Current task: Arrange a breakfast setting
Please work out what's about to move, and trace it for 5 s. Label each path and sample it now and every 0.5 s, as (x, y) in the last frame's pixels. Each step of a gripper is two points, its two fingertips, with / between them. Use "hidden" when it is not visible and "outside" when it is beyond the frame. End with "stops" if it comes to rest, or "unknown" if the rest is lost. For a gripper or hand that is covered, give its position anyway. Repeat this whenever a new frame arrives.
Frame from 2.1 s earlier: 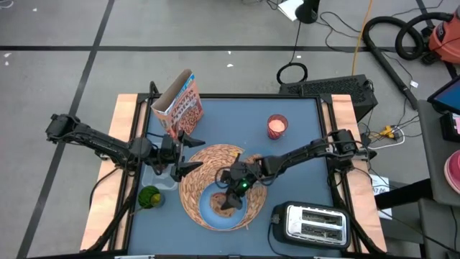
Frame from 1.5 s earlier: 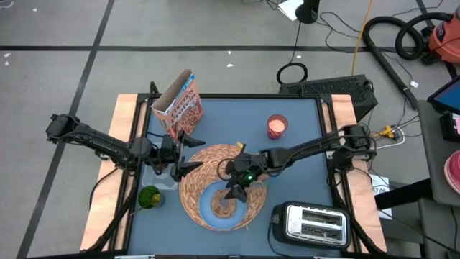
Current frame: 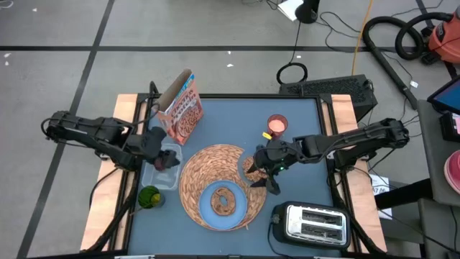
robot's left gripper: (167, 157)/(181, 162) (152, 159)/(171, 163) (148, 162)/(167, 164) (150, 164)/(168, 165) (152, 165)/(170, 164) (152, 165)/(170, 164) (153, 166)/(171, 166) (156, 166)/(168, 166) (156, 166)/(168, 166) (159, 172)/(170, 173) (166, 177)/(177, 178)

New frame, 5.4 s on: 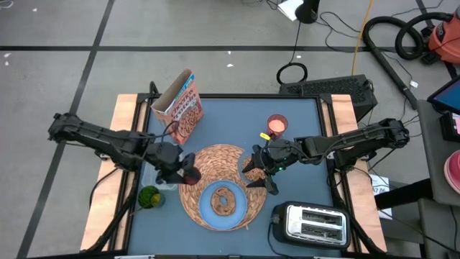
dark red muffin: (191, 176) (206, 175) (210, 169) (211, 167) (221, 170) (224, 166) (224, 166) (227, 168) (229, 166) (229, 163) (233, 155)
robot's left gripper: (189, 183)/(198, 178) (204, 182)/(213, 175) (208, 174)/(217, 167) (208, 174)/(217, 166) (215, 179)/(224, 171) (221, 171)/(230, 163) (222, 172)/(231, 164) (225, 175)/(234, 167) stops

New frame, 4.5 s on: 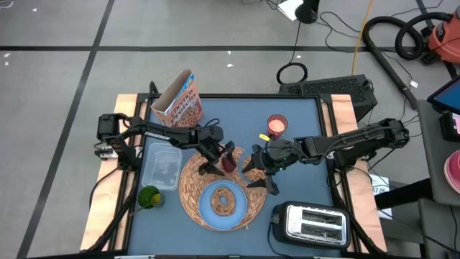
dark red muffin: (229, 163) (233, 155) stops
robot's left gripper: (224, 175)/(236, 166) (223, 177)/(235, 169) (227, 167)/(238, 159) (232, 147)/(241, 139) (232, 145)/(240, 138) (224, 155)/(234, 148) (219, 150)/(229, 142) (224, 152)/(232, 143) (227, 152)/(235, 142) stops

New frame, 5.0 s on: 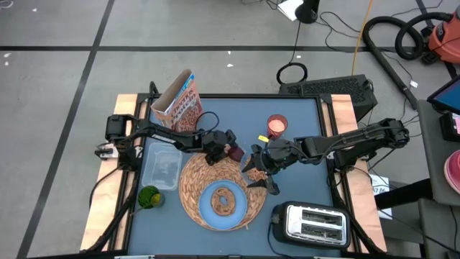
robot's left gripper: (228, 154)/(237, 145) (228, 154)/(236, 146) (229, 153)/(236, 147) (227, 153)/(234, 148) (223, 160)/(231, 156) (215, 168)/(224, 166) (183, 187)/(192, 185) (143, 202)/(156, 201) (125, 212)/(140, 212) (129, 216)/(143, 218) (130, 215)/(144, 218)

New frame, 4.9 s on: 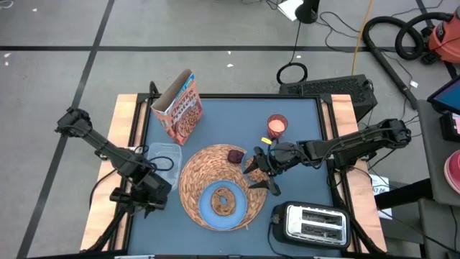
gold spoon: hidden hidden hidden hidden hidden hidden hidden (136, 204) (138, 200) (145, 194) (153, 188)
robot's left gripper: (130, 216)/(144, 218) (132, 216)/(141, 217) (134, 216)/(139, 217) (134, 216)/(139, 217) (134, 216)/(139, 217) (136, 217)/(137, 217) (135, 216)/(137, 217) (126, 212)/(128, 212) (117, 207)/(118, 208) (112, 204)/(113, 205) (134, 197)/(135, 197)

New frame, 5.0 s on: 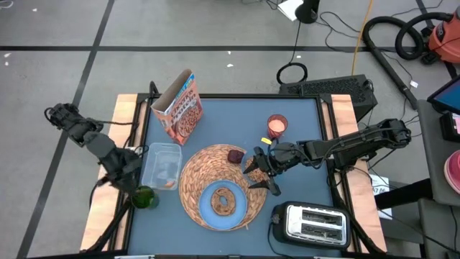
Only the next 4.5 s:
gold spoon: (153, 188) (193, 155) (222, 156) (237, 152) (238, 153) (238, 154) (243, 152) (262, 151) (284, 160) (295, 168)
robot's left gripper: (134, 197)/(135, 197) (180, 177)/(181, 177) (211, 174)/(212, 175) (229, 170)/(230, 170) stops
robot's right gripper: (248, 187)/(243, 173) (245, 179)/(243, 168) (239, 149)/(242, 141) (240, 142)/(244, 135) (241, 139)/(243, 136) (242, 138)/(242, 138) (245, 138)/(246, 137) (264, 134)/(264, 134) (290, 144)/(290, 144) (294, 151)/(295, 150)

